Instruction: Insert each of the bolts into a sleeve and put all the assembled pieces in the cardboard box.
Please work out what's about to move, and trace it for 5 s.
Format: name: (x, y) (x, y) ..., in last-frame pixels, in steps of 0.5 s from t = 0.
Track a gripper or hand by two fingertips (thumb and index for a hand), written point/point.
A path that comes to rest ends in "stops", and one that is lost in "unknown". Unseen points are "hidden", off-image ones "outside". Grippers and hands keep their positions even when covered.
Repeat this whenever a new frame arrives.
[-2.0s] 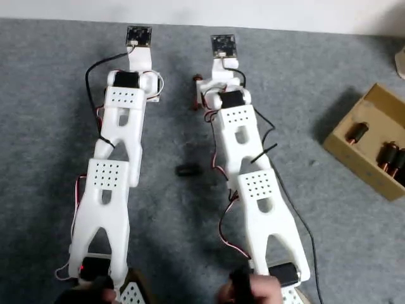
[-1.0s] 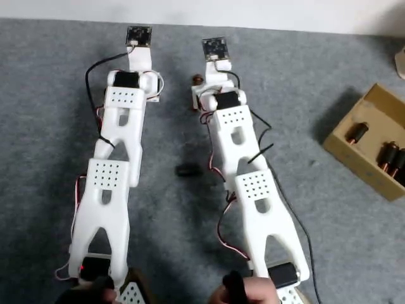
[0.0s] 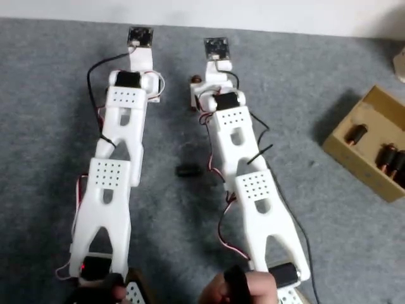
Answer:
left gripper: (143, 89)/(149, 89) (147, 89)/(154, 90) (152, 89)/(166, 90) (156, 90)/(182, 90) (159, 90)/(197, 90) (162, 90)/(203, 90) (181, 92)/(195, 93) (185, 93)/(192, 94) (165, 98)/(172, 100) (149, 110)/(155, 114) (142, 113)/(147, 118)
right gripper: (204, 101)/(211, 99) (204, 101)/(211, 100) (210, 99)/(216, 99) (224, 98)/(231, 98) (239, 97)/(245, 97) (247, 96)/(254, 97) stops
hand on the left: (121, 293)/(106, 283) (135, 291)/(117, 287) (132, 281)/(115, 279) (141, 277)/(122, 277) (150, 274)/(129, 275) (160, 280)/(137, 276) (163, 290)/(142, 283) (160, 293)/(139, 292) outside outside outside
hand on the right: (208, 293)/(223, 284) (210, 294)/(224, 284) (224, 294)/(242, 284) (251, 287)/(285, 279) (278, 280)/(328, 273) (293, 277)/(354, 270) (291, 277)/(351, 270) (290, 277)/(350, 270) (289, 277)/(348, 270) stops

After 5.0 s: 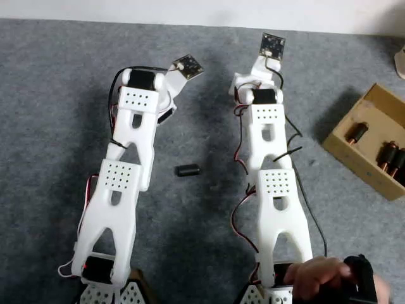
left gripper: (142, 113)/(147, 118) (143, 114)/(148, 119) (144, 115)/(149, 120) (142, 114)/(147, 119) (138, 113)/(143, 118) (142, 115)/(147, 119) (143, 116)/(149, 121) (145, 114)/(151, 118) (145, 116)/(150, 120) (144, 119)/(150, 123) (136, 127)/(141, 132)
right gripper: (247, 96)/(254, 97) (247, 96)/(254, 97) (247, 98)/(253, 98) (247, 98)/(254, 96) (246, 107)/(251, 104) (238, 127)/(244, 124) (240, 128)/(246, 125) (240, 128)/(246, 125) (240, 130)/(246, 127) stops

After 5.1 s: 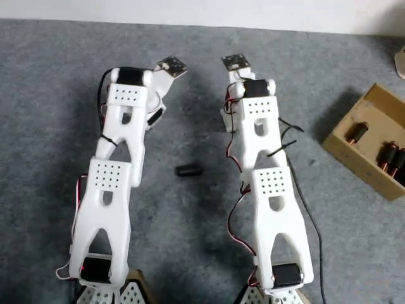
left gripper: (134, 129)/(139, 134) (120, 143)/(125, 148) (119, 145)/(125, 150) (119, 145)/(125, 150) (119, 144)/(125, 149) (117, 140)/(124, 144) (103, 139)/(109, 143) (80, 142)/(86, 146) (53, 156)/(60, 159) (31, 169)/(37, 171) (28, 171)/(35, 173)
right gripper: (240, 131)/(246, 129) (240, 131)/(246, 129) (245, 123)/(252, 120) (238, 133)/(244, 129) (223, 155)/(228, 149) (211, 175)/(214, 163) (203, 186)/(203, 169) (197, 188)/(196, 167) (191, 185)/(192, 162) (185, 181)/(187, 157) (185, 179)/(184, 156)

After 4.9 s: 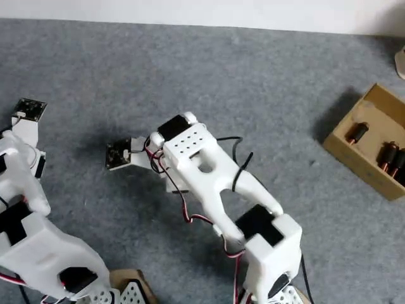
black sleeve: hidden hidden hidden hidden hidden hidden hidden hidden (218, 181) (220, 179) (220, 168)
left gripper: (28, 171)/(35, 173) (28, 171)/(35, 173) (30, 172)/(37, 174) (28, 171)/(35, 173) (84, 156)/(91, 158) (103, 170)/(111, 172) (118, 179)/(126, 181) (129, 181)/(137, 183) (143, 172)/(151, 173) (165, 141)/(174, 142) (161, 133)/(172, 132)
right gripper: (184, 179)/(182, 155) (191, 180)/(189, 158) (187, 175)/(188, 163) (190, 170)/(190, 159) (189, 168)/(195, 159) (196, 173)/(203, 165) (202, 180)/(212, 173) (216, 191)/(226, 185) (213, 185)/(225, 179) (214, 181)/(225, 176) (214, 169)/(226, 163)

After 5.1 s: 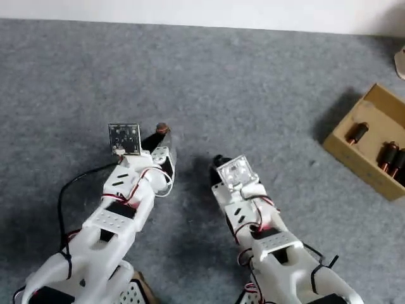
copper bolt: (166, 141) (171, 140) (170, 139) (185, 148) (178, 146) (178, 153) (180, 142) (177, 139) (180, 137) (184, 137) (186, 143)
black sleeve: (220, 165) (218, 150) (209, 154) (202, 158) (199, 159) (200, 159) (199, 159) (198, 160) (196, 161) stops
left gripper: (159, 133)/(170, 131) (162, 132)/(174, 130) (159, 132)/(172, 128) (173, 139)/(187, 135) (166, 138)/(180, 134) (169, 143)/(181, 139) (170, 131)/(183, 128) (166, 128)/(178, 124) (169, 126)/(182, 123) (173, 127)/(185, 123) (176, 133)/(188, 129)
right gripper: (213, 167)/(227, 160) (210, 150)/(224, 143) (201, 156)/(215, 148) (194, 160)/(207, 150) (190, 161)/(204, 151) (190, 161)/(204, 151) (190, 161)/(204, 151) (189, 162)/(203, 152) stops

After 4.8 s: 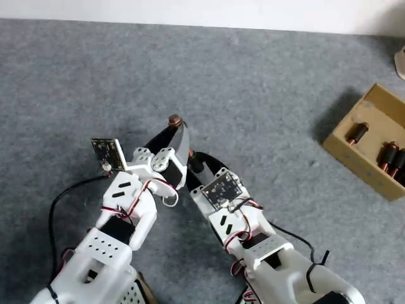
copper bolt: (183, 137) (190, 153) (197, 161) (209, 162) (229, 165) (257, 164) (284, 146) (314, 130) (351, 122) hidden hidden
black sleeve: (195, 162) (197, 162) (198, 163) (210, 163) (229, 165) (257, 164) (285, 146) (307, 131) hidden hidden hidden
left gripper: (173, 127)/(184, 123) (181, 143)/(194, 139) (187, 151)/(200, 148) (186, 157)/(212, 158) (183, 159)/(214, 163) (176, 156)/(202, 156) stops
right gripper: (187, 165)/(200, 154) (189, 165)/(202, 155) (190, 165)/(205, 156) (202, 163)/(217, 154) (221, 163)/(236, 156) (250, 161)/(264, 158) (277, 142)/(292, 141) (306, 125)/(322, 126) (344, 120)/(359, 124) (369, 129)/(380, 135) (374, 139)/(385, 146)

